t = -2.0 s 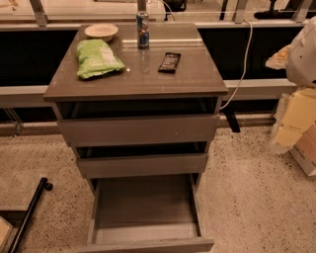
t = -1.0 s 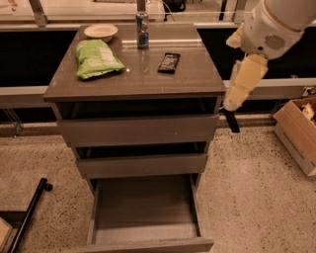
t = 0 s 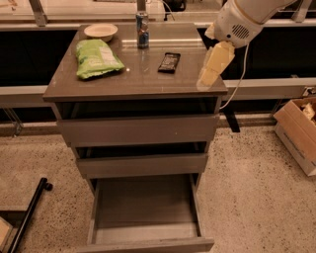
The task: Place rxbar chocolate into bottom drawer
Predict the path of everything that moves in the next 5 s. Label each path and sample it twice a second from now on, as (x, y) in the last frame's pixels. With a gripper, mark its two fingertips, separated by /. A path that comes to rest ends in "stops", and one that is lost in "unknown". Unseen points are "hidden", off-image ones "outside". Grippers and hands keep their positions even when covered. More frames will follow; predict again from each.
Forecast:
yellow-fingered robot gripper: (201, 88)/(206, 34) (190, 84)/(201, 39) (180, 80)/(196, 45) (171, 77)/(190, 49) (164, 76)/(182, 51) (158, 74)/(174, 55) (155, 74)/(167, 58) (155, 73)/(163, 61) (155, 71)/(159, 63) stops

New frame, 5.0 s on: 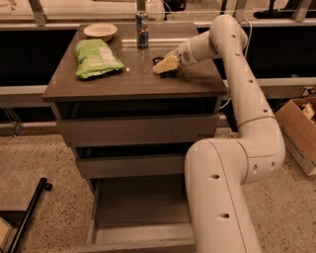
black chocolate rxbar: (165, 67) (165, 67) (167, 66) (169, 65) (169, 65) (169, 64) (169, 63) (164, 63) (158, 60) (159, 63) (159, 67)
yellow-fingered robot gripper: (155, 71)/(159, 63) (155, 71)/(159, 63) (156, 70)/(163, 60) (157, 69)/(169, 55) (159, 70)/(176, 52) (161, 70)/(174, 56) (163, 71)/(171, 59) (162, 68)/(167, 60) (158, 66)/(163, 57) (160, 68)/(164, 59) (161, 73)/(167, 61)

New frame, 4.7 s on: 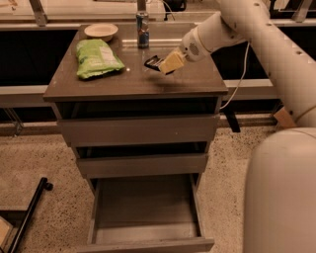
black chocolate rxbar: (159, 65) (158, 67) (149, 66) (147, 75) (147, 98) (151, 131) (164, 161) (172, 180) (167, 184) (162, 186) (156, 196)
yellow-fingered robot gripper: (160, 70)/(165, 61) (162, 74)/(168, 60) (152, 74)/(161, 59) (150, 82)/(160, 69) (151, 104)/(159, 91) (156, 137)/(162, 123) (169, 168)/(174, 155) (176, 188)/(181, 176) (170, 191)/(175, 180) (164, 192)/(170, 183) (159, 202)/(163, 194)

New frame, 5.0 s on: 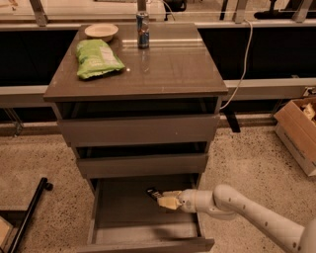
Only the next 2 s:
black chocolate rxbar: (156, 196) (154, 202) (153, 209) (152, 214) (150, 214)
yellow-fingered robot gripper: (159, 202)/(163, 194) (157, 207)/(161, 200) (154, 212)/(158, 207) (152, 217)/(156, 211) (151, 217)/(155, 211)

